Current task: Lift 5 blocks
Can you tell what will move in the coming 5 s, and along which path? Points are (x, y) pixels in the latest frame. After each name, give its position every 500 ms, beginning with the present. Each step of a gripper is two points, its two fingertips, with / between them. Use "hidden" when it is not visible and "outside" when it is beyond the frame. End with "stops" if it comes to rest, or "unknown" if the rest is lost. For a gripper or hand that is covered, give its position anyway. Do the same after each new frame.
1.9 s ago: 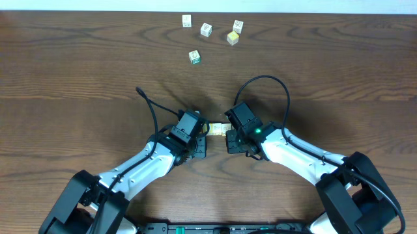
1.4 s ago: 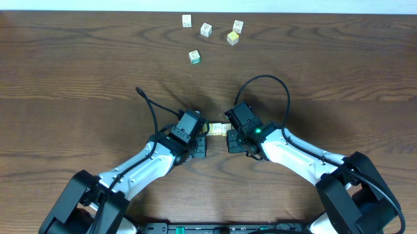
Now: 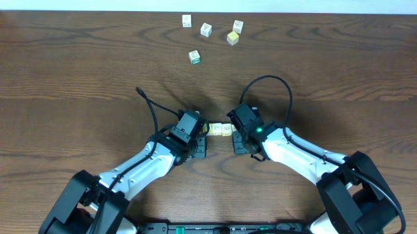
robot's right gripper: (247, 143)/(247, 143) (253, 128)/(253, 128) (246, 129)/(246, 129) (244, 130)/(244, 130) (243, 131)/(243, 131) (250, 139)/(250, 139) (239, 145)/(239, 145) (238, 141)/(238, 141) (237, 138)/(237, 138) (247, 144)/(247, 144) (254, 136)/(254, 136)

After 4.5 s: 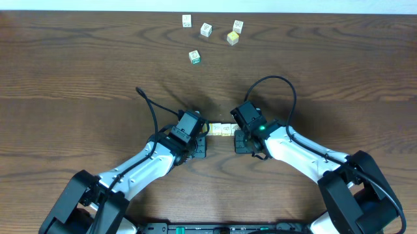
robot's left gripper: (196, 143)/(197, 143) (195, 143)/(196, 143) (181, 136)/(182, 136) (167, 128)/(169, 128) (172, 129)/(173, 129) (174, 125)/(175, 125) (175, 124)/(176, 124) (178, 131)/(179, 131) (179, 129)/(180, 129) (182, 126)/(183, 126) (182, 124)/(183, 124)
robot's right gripper: (247, 144)/(247, 144) (254, 136)/(254, 136) (251, 133)/(251, 133) (247, 132)/(247, 132) (243, 128)/(243, 128) (245, 130)/(245, 130) (243, 131)/(243, 131) (242, 131)/(242, 131) (239, 132)/(239, 132) stops

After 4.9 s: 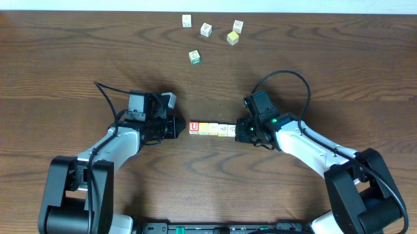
robot's left gripper: (182, 124)/(183, 124) (182, 121)/(183, 121) (184, 126)/(185, 126) (186, 127)/(186, 127) (190, 129)/(190, 129) (189, 129)/(190, 129) (187, 128)/(188, 128) stops
robot's right gripper: (240, 134)/(240, 134) (241, 131)/(241, 131) (240, 130)/(240, 130) (239, 131)/(239, 131) (240, 128)/(240, 128) (239, 126)/(239, 126) (237, 126)/(237, 126) stops

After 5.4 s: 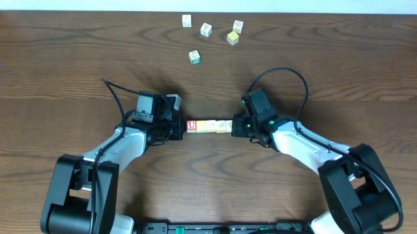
letter block with blue T: (211, 126) (211, 127) (211, 128) (210, 128) (210, 128) (210, 129) (210, 129) (211, 131) stops
letter block with blue X: (221, 127) (221, 127) (221, 128) (220, 129) (220, 129) (220, 129) (220, 131) (221, 134) stops
white picture block: (230, 126) (230, 127) (230, 128) (229, 129) (229, 129) (229, 130) (229, 132) (229, 136) stops
robot's right gripper: (235, 125)/(235, 125) (234, 120)/(234, 120) (236, 125)/(236, 125) (235, 126)/(235, 126) (235, 126)/(235, 126) (235, 129)/(235, 129) (235, 130)/(235, 130) (236, 135)/(236, 135) stops

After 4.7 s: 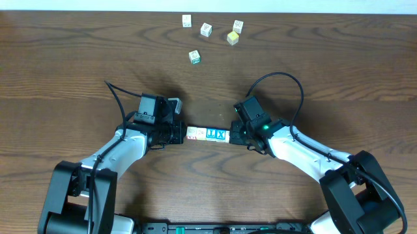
letter block with red U: (192, 133) (193, 134) (194, 134) (195, 135) (194, 134) (193, 132) (192, 130) (193, 128) (193, 126) (193, 123) (192, 122)
letter block with yellow face: (201, 134) (203, 134) (203, 135) (205, 136) (203, 133) (202, 132) (202, 131) (203, 129) (203, 127) (203, 124) (202, 122)
letter block with blue T: (211, 135) (212, 135) (212, 135) (215, 136) (212, 133) (211, 132) (212, 131) (212, 129) (212, 127) (213, 124) (212, 122)
letter block with blue X: (221, 136) (222, 135) (222, 136) (225, 137) (222, 133) (221, 132) (221, 131) (222, 129) (222, 128) (223, 125) (222, 123)
white picture block: (230, 136) (231, 136) (231, 137) (234, 138) (231, 133) (230, 132) (231, 131) (231, 130) (232, 129) (232, 126) (232, 123)
robot's left gripper: (185, 131)/(185, 131) (186, 133)/(187, 133) (186, 133)/(187, 133) (188, 134)/(189, 134) (186, 133)/(187, 133) (185, 132)/(186, 132) (186, 129)/(187, 129) (187, 126)/(188, 126) (187, 125)/(188, 126) (186, 121)/(187, 121) (186, 121)/(187, 121)
robot's right gripper: (236, 135)/(236, 135) (236, 133)/(236, 133) (238, 135)/(238, 135) (240, 139)/(240, 139) (236, 133)/(236, 133) (235, 131)/(235, 131) (235, 131)/(235, 131) (236, 131)/(236, 131) (236, 129)/(236, 129) (236, 126)/(236, 126) (236, 123)/(236, 123)

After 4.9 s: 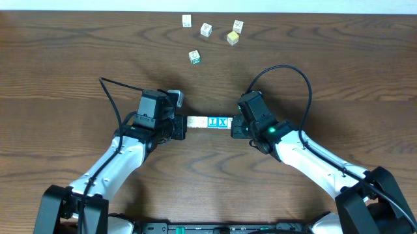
letter block with yellow face: (203, 122) (202, 122) (201, 121) (202, 120) (201, 118) (200, 116) stops
letter block with blue T: (212, 122) (212, 122) (211, 120) (212, 119) (211, 118) (211, 116) stops
letter block with blue X: (222, 123) (222, 122) (221, 120) (222, 119) (222, 118) (221, 116) stops
white picture block: (232, 123) (232, 122) (231, 119) (232, 119) (232, 118) (231, 116) stops
robot's right gripper: (236, 123)/(236, 123) (236, 122)/(236, 122) (236, 119)/(236, 119) (237, 119)/(237, 119) (236, 116)/(236, 116) (236, 115)/(236, 115) stops

